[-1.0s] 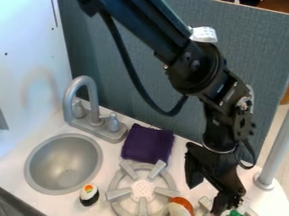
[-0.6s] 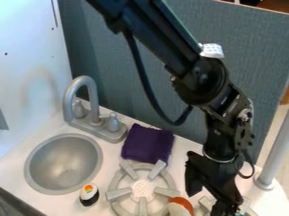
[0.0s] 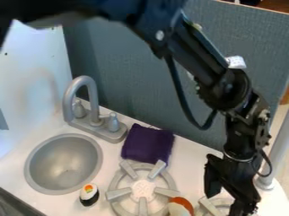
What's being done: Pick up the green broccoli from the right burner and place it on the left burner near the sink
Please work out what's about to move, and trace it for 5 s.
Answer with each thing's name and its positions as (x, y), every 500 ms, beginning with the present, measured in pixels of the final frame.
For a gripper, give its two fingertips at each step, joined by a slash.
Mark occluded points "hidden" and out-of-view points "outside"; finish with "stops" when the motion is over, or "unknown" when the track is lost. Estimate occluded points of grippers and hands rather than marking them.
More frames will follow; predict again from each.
green toy broccoli: hidden (234, 214) (234, 214) (216, 206) (198, 199) (167, 188) (135, 180) (130, 180) (142, 183) (147, 184) (143, 185)
black robot gripper: (210, 196)/(233, 214) (214, 206)/(239, 214) (220, 214)/(244, 214) (202, 205)/(222, 210) (185, 195)/(199, 204) (155, 184)/(167, 193) (125, 176)/(138, 184) (120, 177)/(132, 184) (132, 179)/(143, 185) (136, 181)/(151, 189) (127, 188)/(152, 198)

